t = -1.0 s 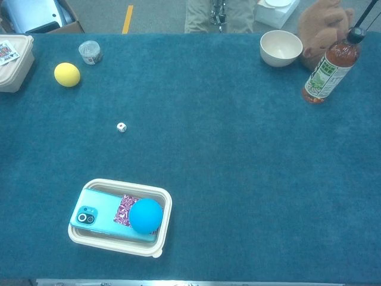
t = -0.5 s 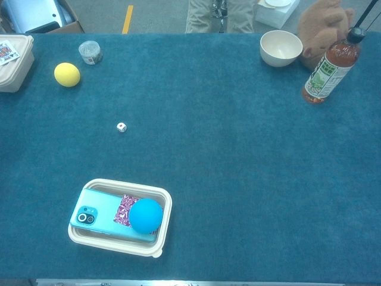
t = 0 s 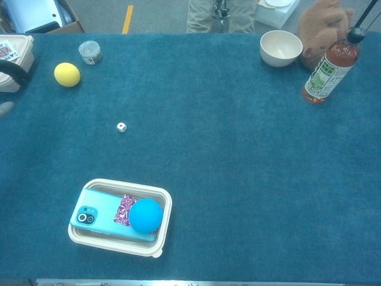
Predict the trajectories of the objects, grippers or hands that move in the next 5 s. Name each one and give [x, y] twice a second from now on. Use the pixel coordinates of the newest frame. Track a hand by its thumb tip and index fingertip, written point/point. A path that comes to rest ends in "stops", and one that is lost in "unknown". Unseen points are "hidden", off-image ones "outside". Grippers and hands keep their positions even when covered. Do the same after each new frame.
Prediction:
small white die: [121, 127] [121, 127] [121, 127] [121, 127] [121, 127] [123, 126] [125, 123] [126, 122] [126, 122] [127, 118] [127, 116]
five-fingered robot hand: [12, 105]/[27, 84] [68, 131]/[80, 106] [99, 137]/[101, 123] [113, 141]/[115, 125] [115, 145]/[117, 130] [120, 144]/[121, 129] [122, 138]/[123, 123] [122, 139]/[123, 124] [124, 141]/[124, 126] [128, 137]/[128, 123] [127, 130]/[126, 113]

